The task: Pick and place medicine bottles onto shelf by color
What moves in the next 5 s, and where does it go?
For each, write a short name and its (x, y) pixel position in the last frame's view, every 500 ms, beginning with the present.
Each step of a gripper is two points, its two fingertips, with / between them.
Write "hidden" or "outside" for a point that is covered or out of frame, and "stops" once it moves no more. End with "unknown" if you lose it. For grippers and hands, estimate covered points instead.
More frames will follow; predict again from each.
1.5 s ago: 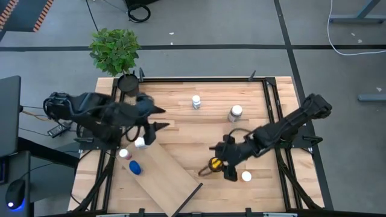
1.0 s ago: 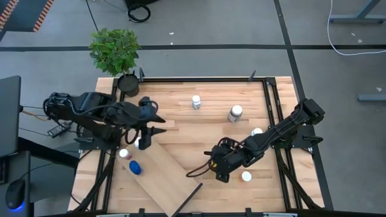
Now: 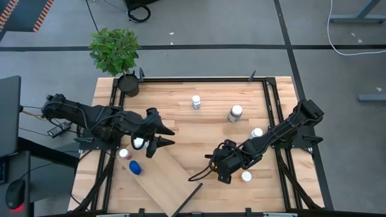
brown bottle with yellow cap: (216, 165) (201, 158) (186, 151) (171, 149) (157, 153) stops
robot's left gripper: (175, 134)/(175, 142) (173, 138)/(173, 146) (164, 119)/(164, 125) (155, 115)/(155, 121) (149, 114)/(149, 119) (148, 133)/(147, 138) (136, 141)/(135, 145) (134, 142)/(134, 146) (144, 144)/(144, 149) (153, 146)/(153, 150) (153, 146)/(153, 150)
robot's right gripper: (216, 170)/(219, 158) (210, 164)/(213, 155) (192, 147)/(194, 137) (165, 150)/(167, 140) (158, 156)/(159, 145) (156, 151)/(158, 141) (156, 151)/(157, 141) (155, 155)/(156, 145) stops

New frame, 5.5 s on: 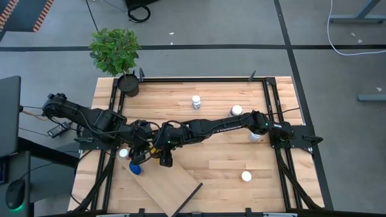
robot's left gripper: (150, 146)/(151, 149) (147, 144)/(148, 147) (143, 142)/(144, 144) (143, 142)/(143, 144) (143, 142)/(144, 144) (141, 140)/(141, 141) (139, 133)/(139, 136) (140, 128)/(142, 134) stops
robot's right gripper: (154, 154)/(155, 144) (150, 156)/(151, 146) (151, 156)/(151, 145) (149, 159)/(150, 144) (165, 155)/(167, 141) (186, 130)/(191, 119) (196, 109)/(203, 100) (192, 103)/(201, 96) (189, 103)/(198, 97) stops

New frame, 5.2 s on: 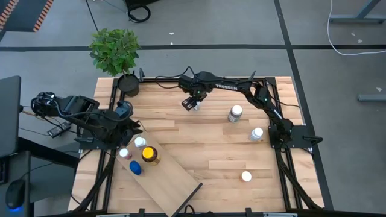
small white bottle: (196, 104) (188, 113) (174, 149) (174, 163) (175, 175) (173, 175) (174, 174) (174, 174) (174, 174) (174, 174) hidden
robot's left gripper: (141, 126)/(143, 131) (141, 124)/(143, 130) (141, 123)/(143, 128) (141, 125)/(142, 130) (145, 130)/(146, 133) (150, 137)/(151, 140) (149, 141)/(150, 145) (151, 149)/(151, 153) (164, 147)/(166, 157) (180, 155)/(185, 167) (175, 162)/(182, 174)
robot's right gripper: (193, 105)/(198, 101) (184, 116)/(187, 111) (176, 152)/(177, 144) (174, 171)/(175, 162) (180, 177)/(180, 169) (174, 178)/(175, 168) (174, 176)/(176, 164) (175, 156)/(179, 144) (190, 90)/(197, 80) (199, 72)/(206, 63) (204, 74)/(211, 64)

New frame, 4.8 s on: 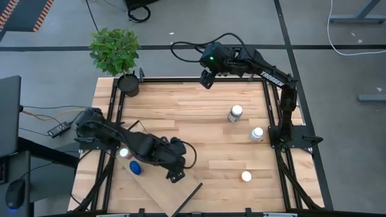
robot's left gripper: (175, 156)/(182, 168) (173, 164)/(182, 175) (171, 169)/(180, 179) (172, 170)/(179, 180) (170, 174)/(174, 180) (159, 182)/(162, 191) (153, 183)/(156, 192) (152, 182)/(155, 192) (151, 183)/(154, 192) (146, 177)/(151, 189) (151, 177)/(156, 190)

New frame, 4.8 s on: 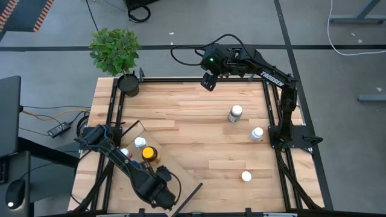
robot's left gripper: (148, 177)/(153, 189) (160, 174)/(166, 186) (183, 141)/(188, 152) (182, 118)/(182, 128) (158, 108)/(159, 117) (153, 108)/(154, 116) (151, 109)/(152, 117) (151, 108)/(153, 115) stops
robot's right gripper: (205, 76)/(211, 66) (205, 76)/(212, 66) (214, 81)/(220, 71) (214, 85)/(222, 77) (222, 109)/(229, 101) (224, 108)/(234, 103) (231, 108)/(241, 104) (234, 111)/(244, 107) (233, 110)/(242, 106) (233, 111)/(242, 108) (230, 115)/(238, 112)

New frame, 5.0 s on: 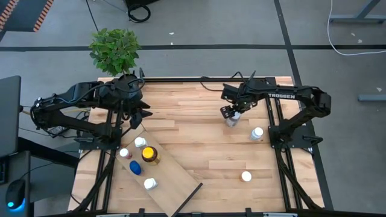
gray bottle with white cap: (233, 118) (212, 128) (192, 137) (180, 151) (175, 166) (174, 175) stops
robot's left gripper: (151, 107)/(153, 114) (151, 107)/(153, 114) (150, 108)/(152, 114) (148, 108)/(150, 115) (146, 108)/(148, 115) (146, 111)/(148, 116) (146, 119)/(148, 124) (151, 125)/(152, 131) (153, 132)/(153, 138) (150, 134)/(149, 142) (153, 133)/(153, 141)
robot's right gripper: (230, 115)/(238, 112) (213, 124)/(221, 121) (191, 136)/(198, 129) (175, 150)/(181, 142) (174, 167)/(178, 157) (176, 172)/(180, 162) (176, 180)/(178, 168) (172, 180)/(176, 168) (172, 177)/(176, 166) (176, 167)/(179, 157) (193, 147)/(194, 139)

